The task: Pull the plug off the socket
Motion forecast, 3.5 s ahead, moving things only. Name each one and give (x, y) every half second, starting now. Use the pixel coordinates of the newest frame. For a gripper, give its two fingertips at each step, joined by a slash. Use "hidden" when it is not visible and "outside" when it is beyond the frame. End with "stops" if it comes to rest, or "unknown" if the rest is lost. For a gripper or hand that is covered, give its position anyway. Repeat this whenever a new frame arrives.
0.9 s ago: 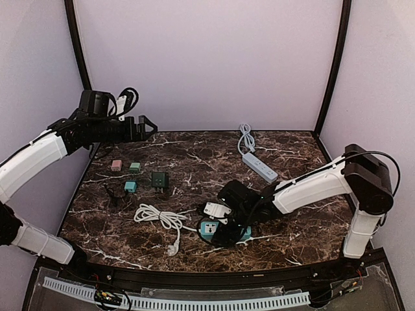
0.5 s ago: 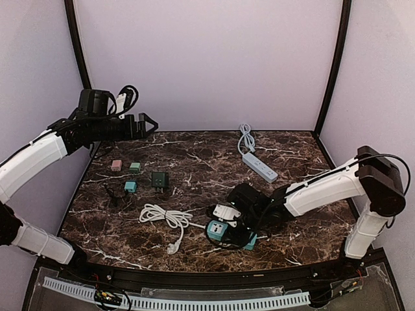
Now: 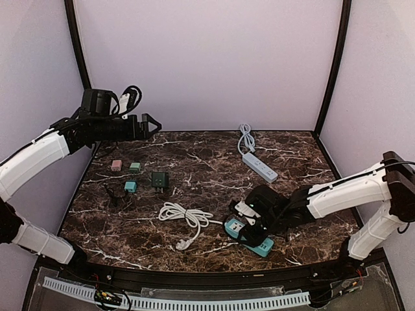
teal power strip with white cord: (249, 237) (247, 196) (241, 153) (245, 170) (246, 187) stops
robot's left gripper: (141, 130)/(161, 127) (143, 135)/(164, 134) (141, 134)/(162, 134) (141, 135)/(163, 135) (141, 137)/(163, 136) (142, 140)/(165, 141) (151, 158)/(175, 165) (155, 182)/(178, 188)
robot's right gripper: (239, 240)/(248, 231) (248, 197)/(259, 195) (230, 144)/(239, 144) (237, 168)/(246, 168) (237, 183)/(247, 183) (237, 172)/(255, 170) (245, 176)/(257, 168) (243, 199)/(253, 191)

